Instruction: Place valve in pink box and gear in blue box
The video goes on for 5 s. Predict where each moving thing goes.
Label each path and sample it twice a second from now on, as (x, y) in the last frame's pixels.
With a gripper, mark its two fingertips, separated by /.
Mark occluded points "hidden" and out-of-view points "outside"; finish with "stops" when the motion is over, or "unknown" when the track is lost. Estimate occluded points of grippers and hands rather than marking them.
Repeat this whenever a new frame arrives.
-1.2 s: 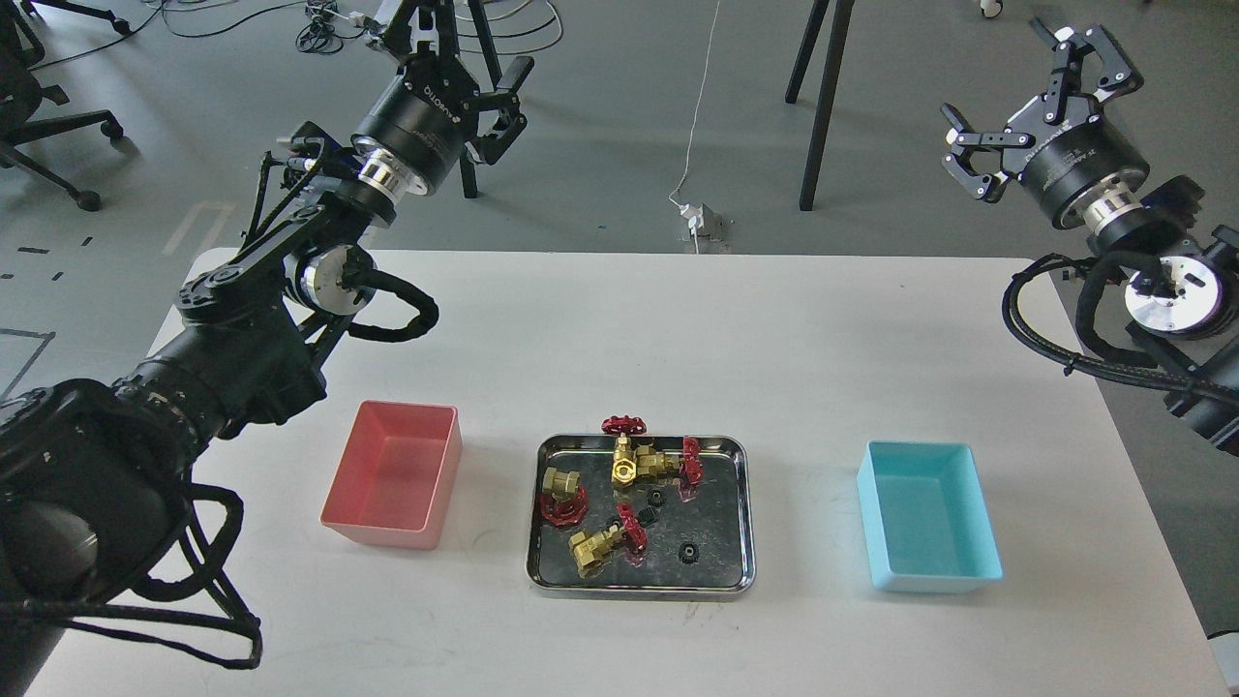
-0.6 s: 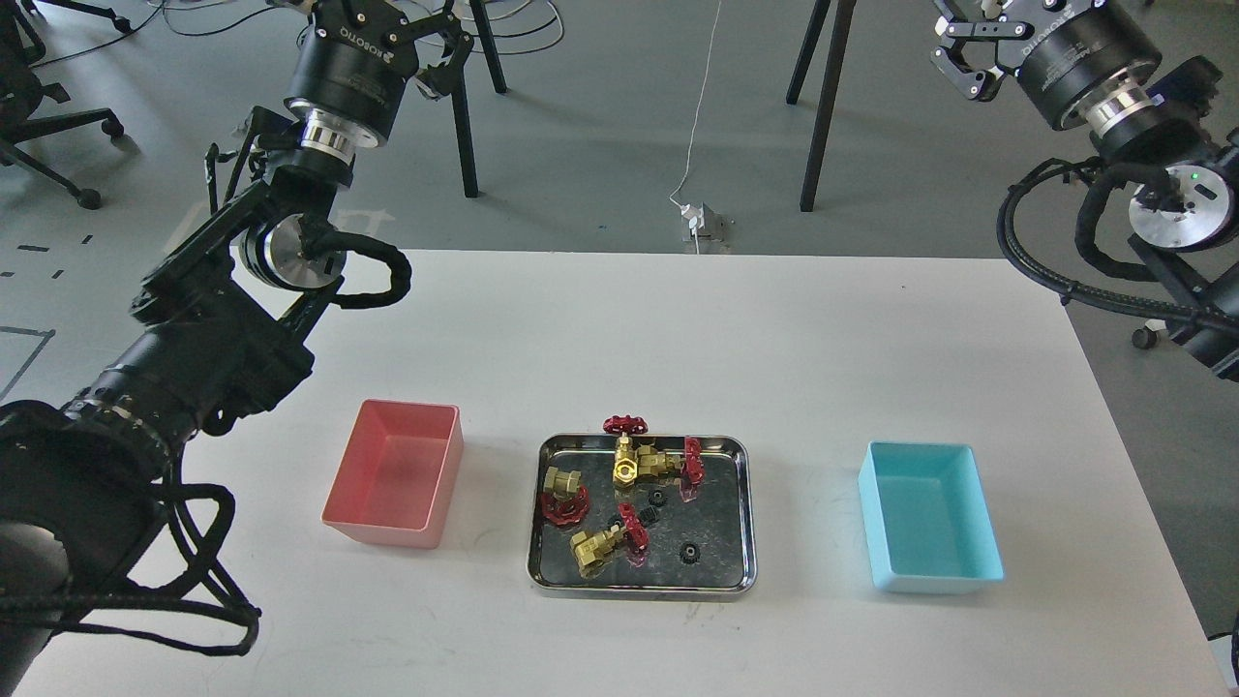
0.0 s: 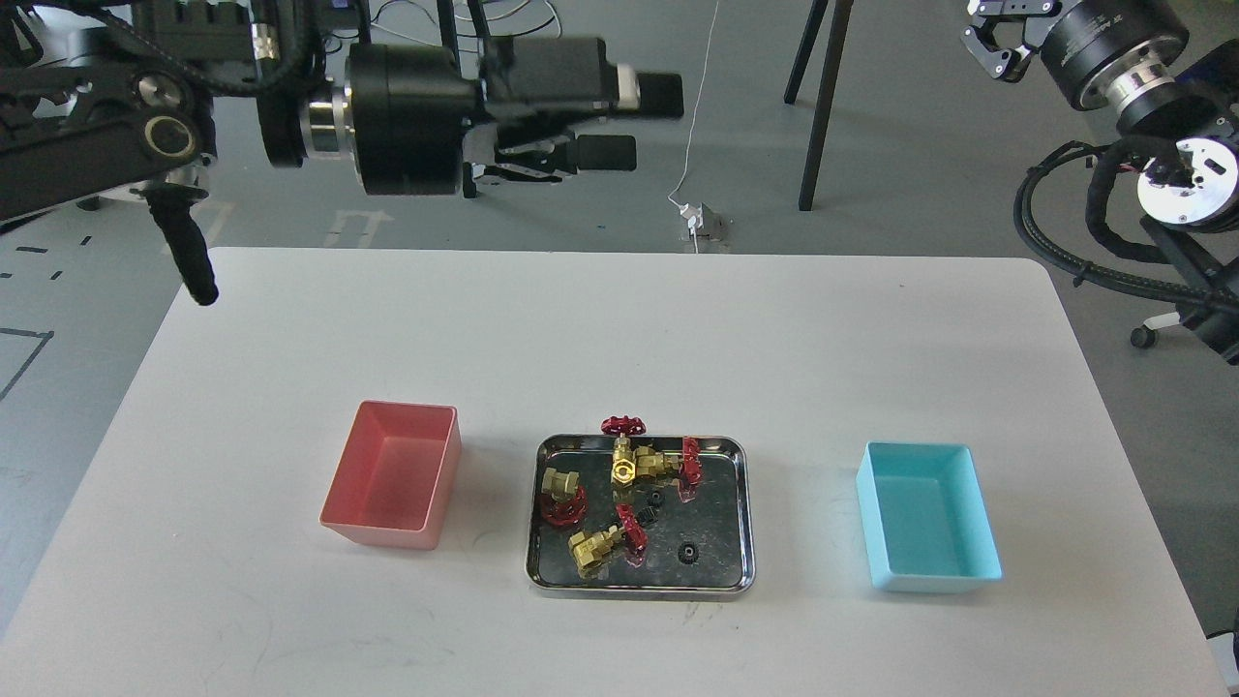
brass valve with red handwheel: (561, 498) (561, 498) (561, 498) (545, 484) (494, 442) (443, 401) (394, 444) (403, 474) (418, 474) stops
robot's left gripper: (663, 138)/(619, 180) (584, 440)/(561, 363) (575, 499)/(555, 435) (568, 508)/(554, 462) (558, 489)/(556, 483) (524, 372)/(521, 367) (378, 450)/(375, 444) (394, 494)/(372, 452) (404, 339)/(359, 298) outside/(427, 71) (451, 14)/(473, 111)
robot's right gripper: outside outside outside outside/(890, 4) outside/(887, 23) outside/(892, 21) outside/(889, 25) outside/(887, 35) (697, 155)/(746, 206) (697, 527)/(730, 456) (721, 549)/(737, 497)

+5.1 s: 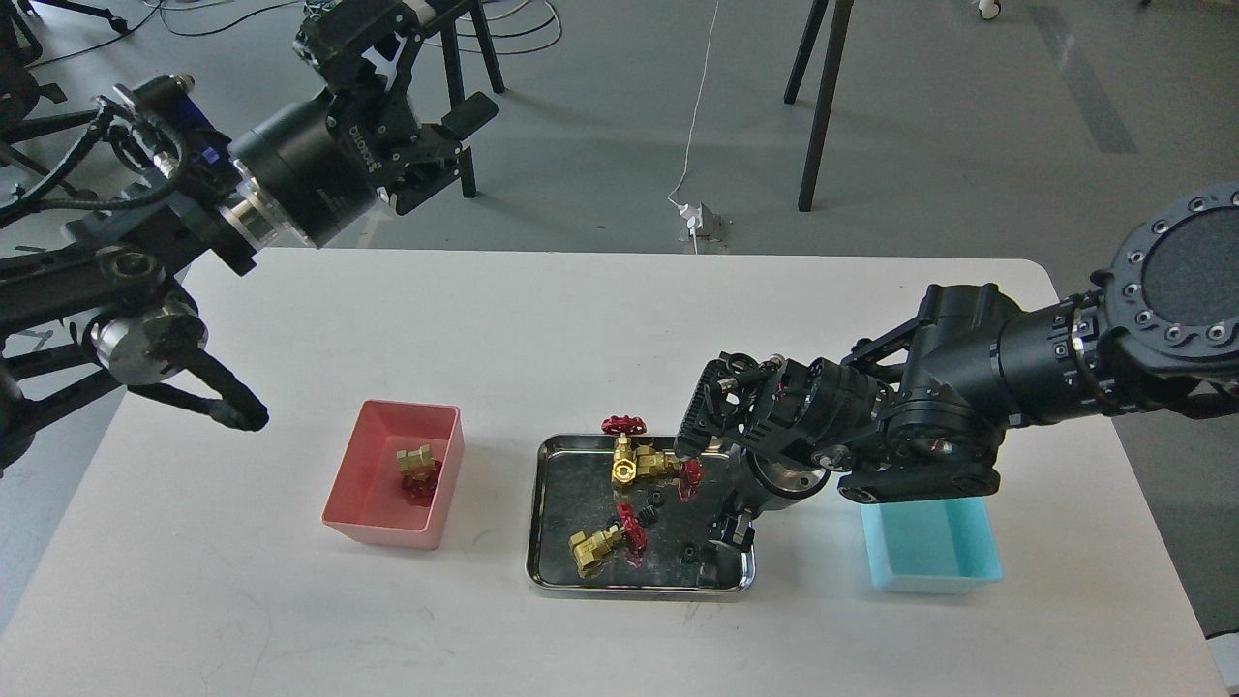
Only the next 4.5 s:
small black gear: (687, 554) hidden hidden hidden hidden hidden hidden hidden (897, 487) (900, 488)
robot's left gripper: (464, 35)/(484, 130) (499, 51)/(518, 143) (500, 71)/(521, 161) (499, 81)/(522, 171) (502, 91)/(524, 179) (503, 103)/(525, 190) (532, 114)/(553, 201) (559, 131)/(577, 216) (523, 134)/(543, 216) unknown
robot's right gripper: (717, 528)/(736, 479) (680, 546)/(703, 499) (672, 565)/(696, 522) (670, 563)/(688, 530) (684, 560)/(694, 542) (680, 549)/(687, 536) (817, 461)/(826, 451) (890, 486)/(934, 458) (823, 280)/(890, 281) unknown

